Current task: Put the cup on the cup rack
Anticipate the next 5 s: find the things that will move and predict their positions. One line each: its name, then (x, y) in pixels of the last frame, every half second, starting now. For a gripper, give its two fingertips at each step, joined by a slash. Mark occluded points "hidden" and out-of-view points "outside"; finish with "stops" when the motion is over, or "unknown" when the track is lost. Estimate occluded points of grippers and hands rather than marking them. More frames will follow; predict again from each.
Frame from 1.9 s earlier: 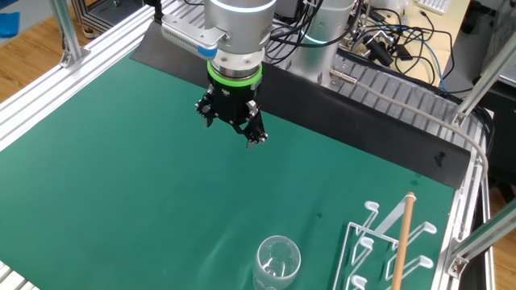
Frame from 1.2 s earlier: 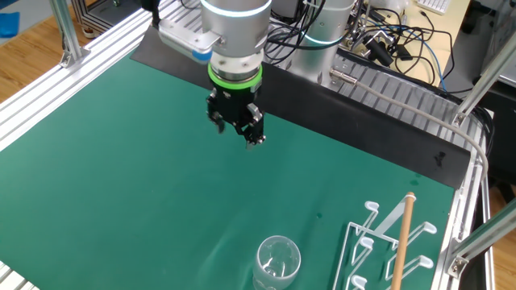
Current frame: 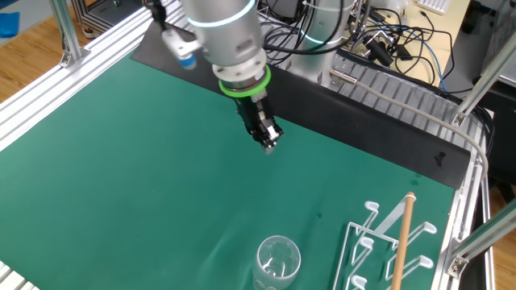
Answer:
gripper: (269, 150)/(269, 150) (270, 152)/(270, 152) (270, 159)/(270, 159) (279, 163)/(279, 163) (277, 167)/(277, 167) stops

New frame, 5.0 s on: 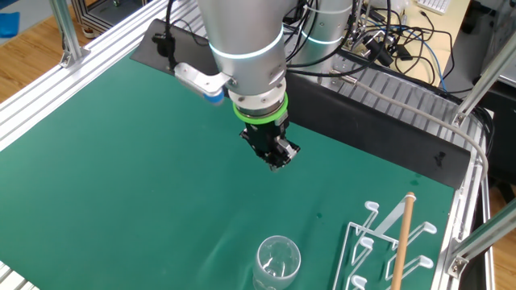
gripper: (275, 169)/(275, 169) (276, 169)/(276, 169) (281, 177)/(281, 177) (285, 182)/(285, 182) (295, 190)/(295, 190) (303, 198)/(297, 193) (310, 205)/(302, 199) (310, 209)/(303, 203) (313, 211)/(306, 205) stops

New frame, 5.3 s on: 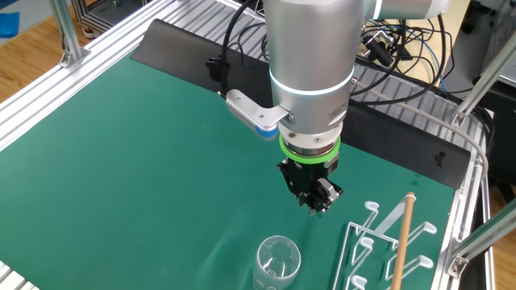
gripper: (314, 211)/(306, 205) (313, 211)/(306, 204) (313, 211)/(305, 205) (312, 212)/(304, 206) (306, 216)/(298, 210) (302, 223)/(294, 217) (292, 236)/(283, 227) (286, 243)/(271, 228) (277, 245)/(262, 231) (271, 252)/(257, 238) (264, 256)/(249, 243)

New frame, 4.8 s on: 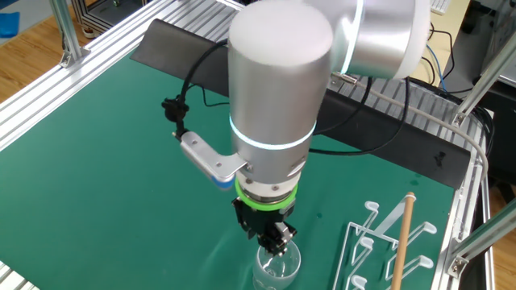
clear glass cup: (277, 264) (277, 264) (273, 265) (269, 267) (273, 264) (288, 257) (296, 258) (305, 257) stops
gripper: (270, 252)/(255, 238) (262, 256)/(248, 243) (261, 255)/(249, 245) (255, 251)/(254, 249) (260, 246)/(258, 245) (274, 237)/(273, 236) (285, 237)/(284, 235) (294, 235)/(293, 233) (297, 234)/(295, 232) (297, 237)/(296, 236) (298, 238)/(297, 237)

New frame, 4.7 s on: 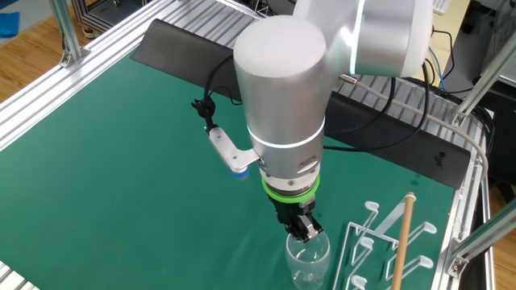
gripper: (298, 237)/(296, 235) (298, 239)/(297, 237) (297, 239)/(296, 237) (293, 243)/(291, 241) (296, 248)/(286, 235) (296, 250)/(278, 227) (293, 246)/(278, 228) (293, 247)/(278, 229) (294, 246)/(278, 228) (293, 246)/(278, 228) (287, 245)/(274, 230)

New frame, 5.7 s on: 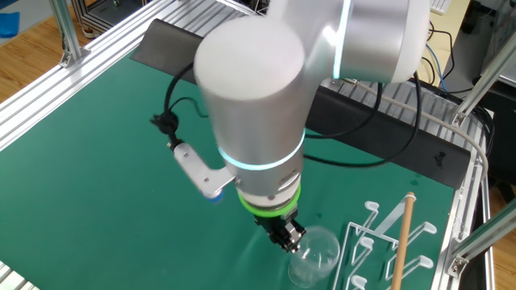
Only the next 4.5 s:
clear glass cup: (313, 256) (313, 257) (313, 257) (312, 257) (312, 257) (305, 258) (298, 253) (295, 249) (292, 251) (285, 258)
gripper: (286, 244)/(272, 230) (290, 244)/(277, 229) (299, 240)/(285, 225) (309, 238)/(296, 223) (308, 243)/(294, 228) (295, 236)/(287, 228) (285, 238)/(281, 234) (278, 241)/(271, 234) (275, 244)/(268, 237) (271, 246)/(264, 239)

